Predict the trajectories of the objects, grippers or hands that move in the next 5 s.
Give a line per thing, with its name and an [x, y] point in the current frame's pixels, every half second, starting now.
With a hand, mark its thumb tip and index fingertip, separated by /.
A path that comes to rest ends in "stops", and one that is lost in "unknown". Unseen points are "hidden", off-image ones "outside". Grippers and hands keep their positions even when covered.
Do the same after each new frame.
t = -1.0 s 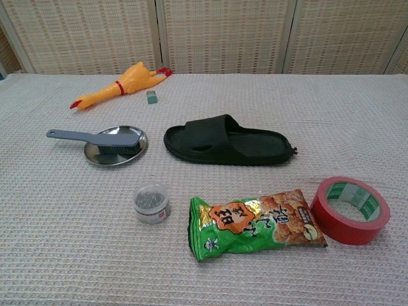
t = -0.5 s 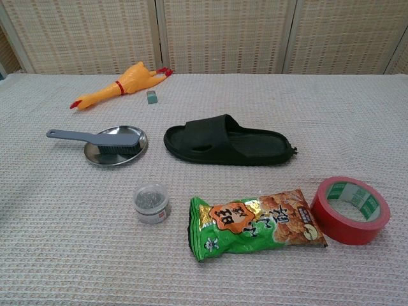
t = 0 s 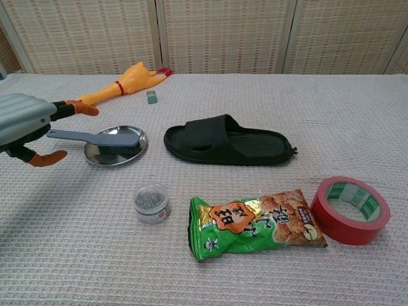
grey-blue shoe brush: [102, 140] [102, 140] [102, 140] [100, 142] [100, 139] [98, 126] [107, 109] [120, 106] [148, 112] [189, 126] [198, 122]
left hand: [65, 153]/[97, 112] [93, 152]/[122, 118] [104, 151]/[129, 125] [107, 150]/[126, 132] [109, 148]/[125, 131] [108, 136]/[123, 119] [115, 118]/[129, 99] [129, 115]/[142, 97] [155, 119]/[168, 101] [194, 133]/[207, 115] [202, 131]/[217, 113]
right hand: outside outside outside outside outside outside [389, 126]/[343, 89] [319, 161]/[280, 138] [310, 162]/[273, 145] stops

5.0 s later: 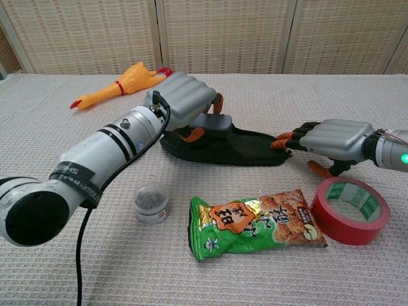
grey-blue shoe brush: [198, 122] [175, 117] [200, 124] [191, 120] [193, 121] [194, 122] [183, 117] [154, 117] [106, 133] [99, 139] [105, 135]
left hand: [202, 131]/[217, 113] [182, 126]/[195, 110] [205, 133]/[219, 116] [196, 128]/[210, 112] [199, 129]/[213, 112] [199, 130]/[214, 114] [190, 126]/[204, 109] [161, 126]/[176, 109] [112, 142]/[128, 126] [104, 149]/[122, 131] [104, 145]/[129, 122]
right hand: [309, 163]/[273, 145] [312, 163]/[274, 146] [312, 164]/[274, 146] [313, 163]/[275, 146] [316, 164]/[278, 146] [317, 163]/[279, 146] [318, 160]/[280, 143] [330, 134]/[289, 109] [359, 82]/[317, 36] [363, 82]/[321, 38] [365, 86]/[323, 43]

